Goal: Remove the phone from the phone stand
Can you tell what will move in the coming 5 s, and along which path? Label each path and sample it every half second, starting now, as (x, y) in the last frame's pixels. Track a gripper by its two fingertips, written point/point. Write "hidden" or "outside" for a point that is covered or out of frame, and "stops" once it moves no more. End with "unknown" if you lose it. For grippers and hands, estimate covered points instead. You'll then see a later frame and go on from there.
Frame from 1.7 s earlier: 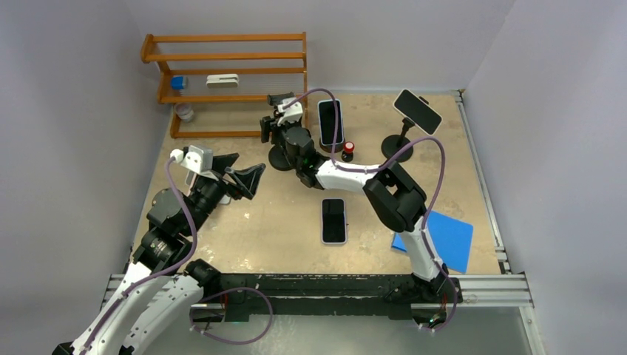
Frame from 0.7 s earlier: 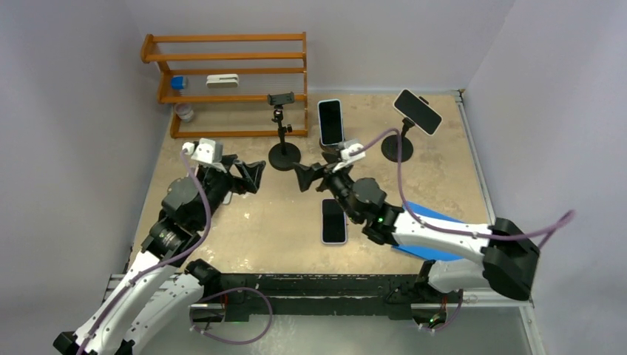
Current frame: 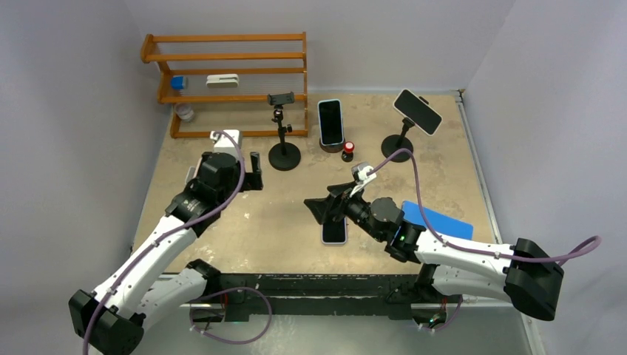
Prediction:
robot's left gripper: (228, 170)/(259, 170) (204, 174)/(233, 164) (187, 190)/(217, 175) (184, 207)/(207, 184) (191, 211)/(208, 186) (193, 207)/(205, 187) (196, 203)/(204, 189) (198, 204)/(204, 192) (199, 201)/(203, 193) (202, 197)/(205, 192) (206, 194)/(208, 191)
robot's right gripper: (305, 200)/(326, 187) (308, 209)/(327, 194) (308, 213)/(326, 198) (308, 218)/(323, 202) stops

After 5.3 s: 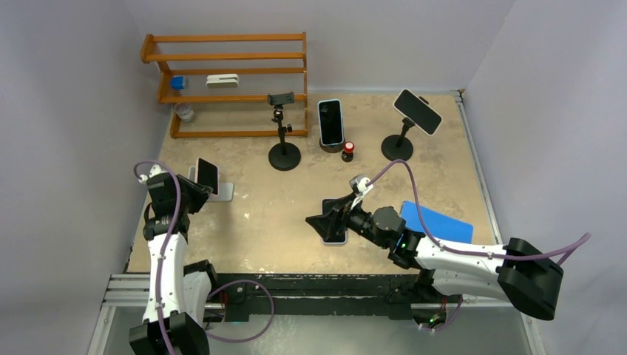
phone with pink case: (207, 177) (207, 176) (209, 175) (223, 180) (229, 179) (253, 178) (267, 173) (280, 169) (284, 172) (286, 173) (290, 174)
robot's left gripper: (208, 191)/(210, 189) (209, 188)/(211, 186) (210, 182)/(211, 180) (214, 182)/(215, 180) (218, 181)/(220, 179) (238, 180)/(239, 178) (253, 173)/(254, 171) (260, 173)/(260, 172) (264, 175)/(265, 173) stops
robot's right gripper: (306, 217)/(324, 203) (306, 218)/(324, 204) (307, 217)/(325, 203) (307, 217)/(325, 204) (306, 218)/(324, 204) (301, 215)/(314, 209) (305, 193)/(307, 199) (295, 183)/(293, 193) (288, 172)/(285, 183) (285, 173)/(283, 177) (285, 173)/(284, 174)

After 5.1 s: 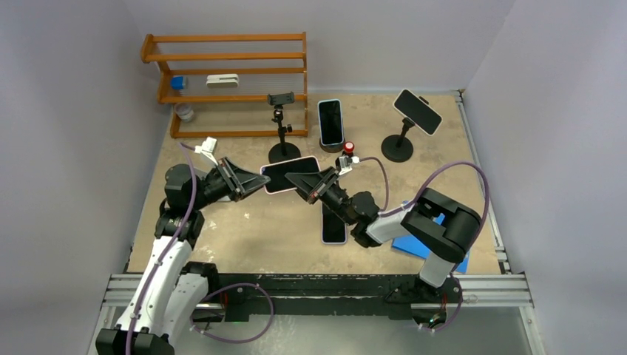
phone with pink case: (291, 175) (303, 186) (303, 206) (295, 222) (281, 226) (277, 224) (277, 224) (277, 224) (278, 223) (280, 220) (281, 218)
robot's left gripper: (268, 179)/(269, 177) (251, 172)/(259, 167) (242, 151)/(253, 150) (245, 164)/(255, 164) stops
robot's right gripper: (286, 174)/(286, 175) (299, 176)/(300, 177) (301, 211)/(303, 210) (294, 231)/(296, 230) (278, 229)/(279, 228) (274, 228)/(276, 228) (274, 228)/(278, 227) (275, 227)/(280, 225) (276, 226)/(282, 224) (278, 218)/(287, 215) (280, 207)/(291, 203)

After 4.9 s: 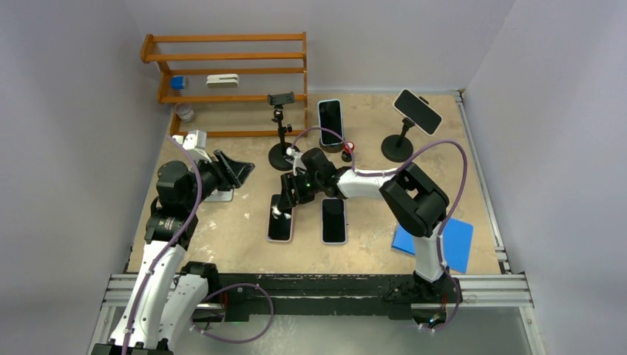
robot's left gripper: (242, 165)/(253, 164) (242, 165)/(253, 164) (242, 165)/(253, 164) (242, 165)/(253, 164) (237, 166)/(248, 164) (214, 189)/(232, 178) (208, 208)/(221, 191) (202, 196)/(212, 180) (202, 190)/(209, 178) (202, 189)/(206, 181) (206, 180)/(206, 179)
robot's right gripper: (280, 207)/(291, 203) (280, 207)/(292, 203) (286, 198)/(298, 194) (302, 188)/(315, 184) (315, 177)/(341, 171) (322, 173)/(349, 167) (318, 179)/(341, 168) stops

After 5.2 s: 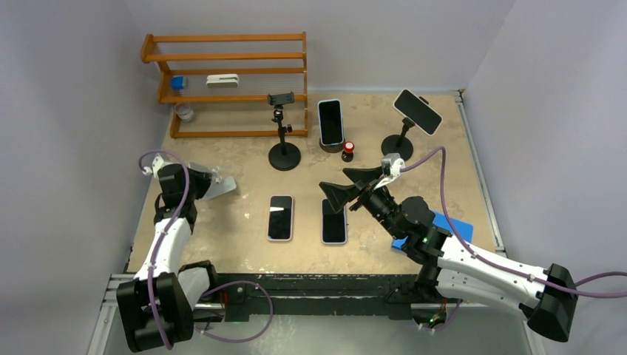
silver folding phone stand: (213, 181) (232, 147) (249, 141) (250, 145) (247, 146) (245, 148) stops
robot's left gripper: (209, 175)/(209, 174) (231, 149)/(232, 149) (248, 135)/(248, 135) (249, 144)/(250, 144) (245, 145)/(246, 145) (235, 148)/(245, 146) (213, 129)/(237, 125) (250, 130)/(275, 141) (256, 114)/(283, 121) (289, 132)/(308, 142) (318, 164)/(341, 184)
robot's right gripper: (321, 182)/(342, 169) (321, 183)/(343, 170) (321, 183)/(342, 170) (319, 184)/(341, 171) (319, 184)/(341, 171) (320, 184)/(342, 172) (328, 173)/(353, 167) (339, 150)/(365, 152) (346, 110)/(379, 117) (356, 84)/(388, 94) (387, 125)/(413, 138)

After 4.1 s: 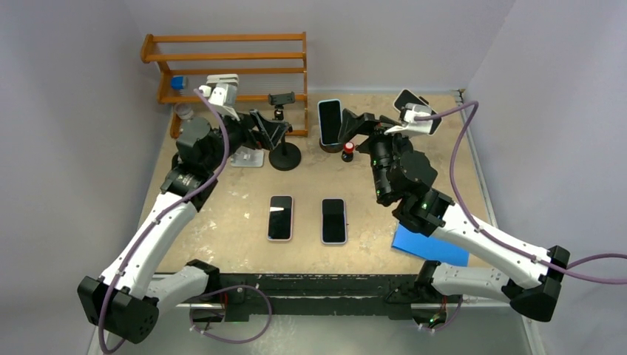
robot's left gripper: (263, 117)/(288, 123) (305, 144)/(326, 157) (320, 167)/(342, 188) (319, 176)/(341, 198) (316, 174)/(341, 197) (311, 172)/(338, 194) (309, 171)/(336, 193) (308, 170)/(335, 192) (309, 171)/(336, 193) stops
robot's right gripper: (346, 108)/(380, 114) (361, 93)/(391, 104) (388, 139)/(414, 151) (378, 124)/(403, 136) (422, 134)/(428, 151) (430, 133)/(429, 148) (430, 125)/(428, 140) (428, 118)/(425, 131) (425, 116)/(421, 126) (419, 117)/(414, 129) (410, 117)/(405, 128)

